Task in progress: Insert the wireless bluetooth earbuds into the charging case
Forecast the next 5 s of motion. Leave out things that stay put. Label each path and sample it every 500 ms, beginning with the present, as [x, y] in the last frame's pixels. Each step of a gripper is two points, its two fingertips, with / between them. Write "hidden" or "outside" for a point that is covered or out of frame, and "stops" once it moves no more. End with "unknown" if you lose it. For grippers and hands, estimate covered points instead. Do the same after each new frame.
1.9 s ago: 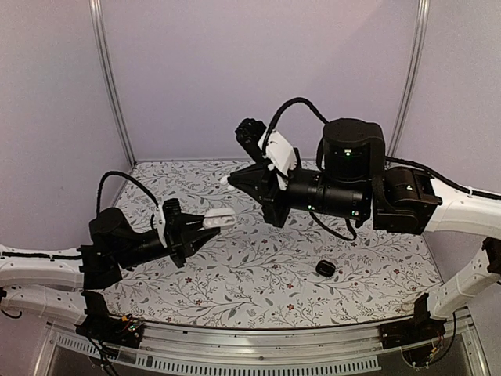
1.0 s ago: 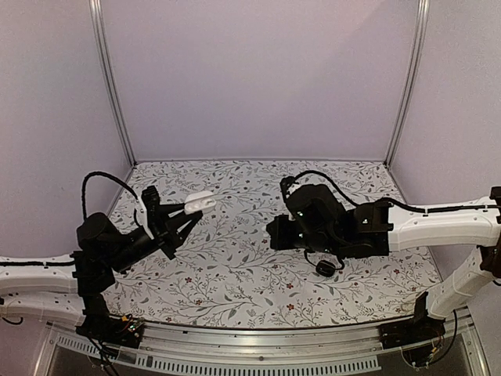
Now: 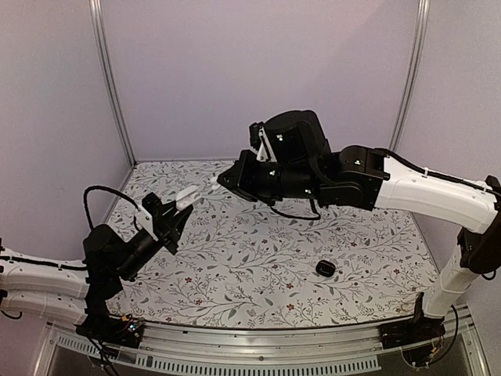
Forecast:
white earbud: [214, 183] [201, 197] [197, 197] [195, 196] [193, 195] [193, 195] [194, 197] hidden hidden hidden [200, 197]
robot's left gripper: [184, 200]/[190, 206] [180, 194]/[187, 200] [182, 195]/[189, 201] [183, 195]/[191, 201] [184, 196]/[192, 202] [187, 197]/[194, 203] [188, 198]/[195, 204] [191, 201]/[198, 207] [194, 202]/[201, 208] stops
robot's right gripper: [221, 179]/[221, 179] [206, 193]/[206, 193] [202, 194]/[202, 194] [201, 193]/[201, 193] [198, 191]/[198, 191] [198, 191]/[198, 191] [199, 195]/[199, 195] [199, 199]/[199, 199] [200, 200]/[203, 203] [197, 197]/[202, 202] [198, 195]/[208, 204]

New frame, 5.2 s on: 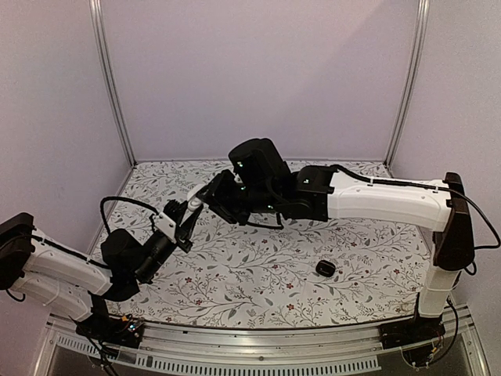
white charging case: [196, 197] [197, 196] [204, 212] [212, 226] [218, 230] hidden hidden hidden hidden hidden hidden
white earbud: [200, 197] [202, 197] [212, 213] [220, 229] [225, 233] hidden hidden hidden hidden hidden hidden
robot's left gripper: [195, 200]/[202, 206] [193, 197]/[200, 203] [198, 212]/[203, 220] [207, 230]/[207, 240] [214, 231]/[215, 240] [215, 231]/[216, 240] [216, 231]/[217, 240] [216, 231]/[217, 240] [218, 232]/[218, 241] [218, 233]/[218, 242] [214, 232]/[214, 242]
robot's right gripper: [199, 193]/[210, 204] [203, 192]/[214, 202] [238, 168]/[256, 161] [228, 212]/[236, 183] [216, 231]/[217, 217] [214, 235]/[214, 227] [210, 240]/[211, 232] [213, 234]/[214, 226] [213, 230]/[213, 229] [210, 236]/[210, 232] [236, 176]/[242, 156]

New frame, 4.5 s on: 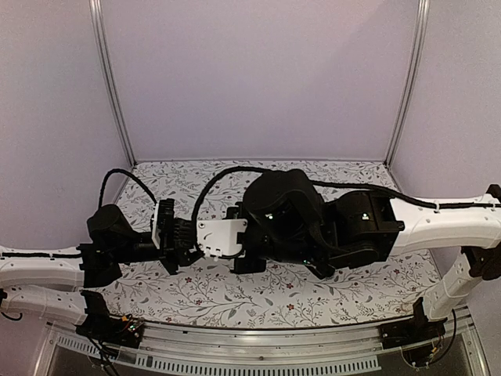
white earbud: hidden hidden [224, 237] [224, 236] hidden hidden hidden [227, 226] hidden hidden hidden
robot's right gripper: [209, 237]/[209, 232] [236, 178]/[242, 156] [227, 230]/[228, 199] [220, 250]/[220, 215] [217, 255]/[216, 224] [214, 256]/[212, 230] [225, 246]/[224, 216] [225, 248]/[224, 219] [216, 255]/[217, 225] [214, 249]/[217, 219] [211, 251]/[213, 224]

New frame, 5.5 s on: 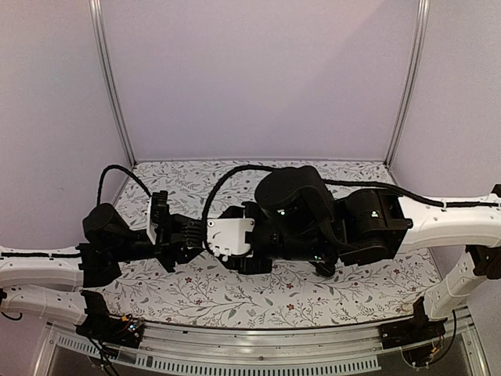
robot's left gripper: [216, 227]/[216, 236] [223, 228]/[223, 237] [229, 239]/[229, 249] [230, 241]/[231, 251] [230, 243]/[231, 253] [230, 244]/[231, 254] [226, 242]/[228, 252] [223, 236]/[224, 246] [221, 239]/[221, 249] [220, 236]/[221, 245] [215, 240]/[215, 251]
robot's right gripper: [211, 251]/[213, 225] [211, 245]/[212, 230] [223, 241]/[224, 234] [225, 243]/[225, 238] [228, 242]/[229, 238] [228, 243]/[228, 241] [225, 239]/[225, 239] [222, 234]/[222, 234] [219, 240]/[219, 240] [219, 244]/[220, 233] [237, 230]/[241, 197]

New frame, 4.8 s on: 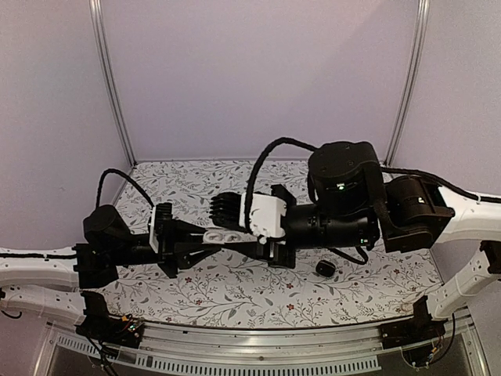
white charging case: [223, 234] [220, 239] [217, 243] [219, 241] [222, 238] [227, 233] [229, 224] [231, 216] [231, 211] stops
white earbud: [232, 237] [229, 243] [226, 248] hidden hidden hidden hidden hidden hidden hidden hidden
robot's left gripper: [218, 234]/[219, 245] [213, 241]/[213, 252] [214, 244]/[213, 255] [213, 243]/[213, 254] [215, 236]/[215, 246] [227, 228]/[228, 235] [228, 208]/[231, 210] [229, 207]/[233, 206] [230, 209]/[234, 207] [220, 209]/[232, 204] [200, 203]/[220, 198]
robot's right gripper: [221, 244]/[224, 217] [242, 244]/[244, 203] [232, 267]/[231, 225] [224, 278]/[219, 242] [221, 283]/[217, 252] [236, 236]/[244, 198] [249, 230]/[261, 197] [277, 221]/[293, 196] [285, 219]/[301, 198] [290, 232]/[307, 215] [308, 245]/[326, 235]

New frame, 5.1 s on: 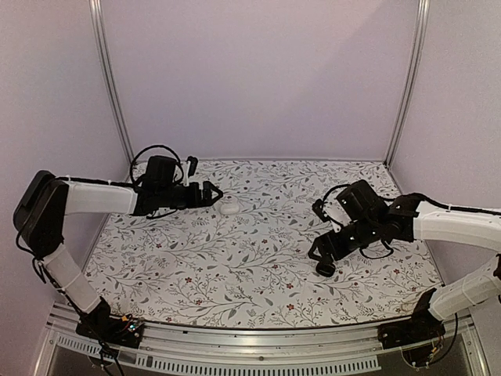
black charging case: [326, 269] [320, 267] [307, 266] [293, 262] hidden hidden hidden [251, 249] [245, 231] [247, 238] [247, 240]
robot's left gripper: [201, 198]/[222, 195] [195, 200]/[217, 204] [188, 191]/[211, 196] [209, 222]/[219, 224] [236, 244]/[242, 248] [250, 255]/[254, 259] [256, 259]/[258, 261] [251, 248]/[252, 251] [243, 224]/[243, 229] [246, 234]/[246, 240] [246, 236]/[246, 242]
robot's right gripper: [310, 256]/[328, 246] [315, 274]/[335, 264] [314, 273]/[324, 267] [281, 268]/[288, 255] [259, 270]/[262, 253] [257, 272]/[259, 255] [257, 271]/[260, 254] [265, 254]/[273, 228] [264, 245]/[267, 227] [256, 252]/[256, 236] [256, 253]/[256, 241]

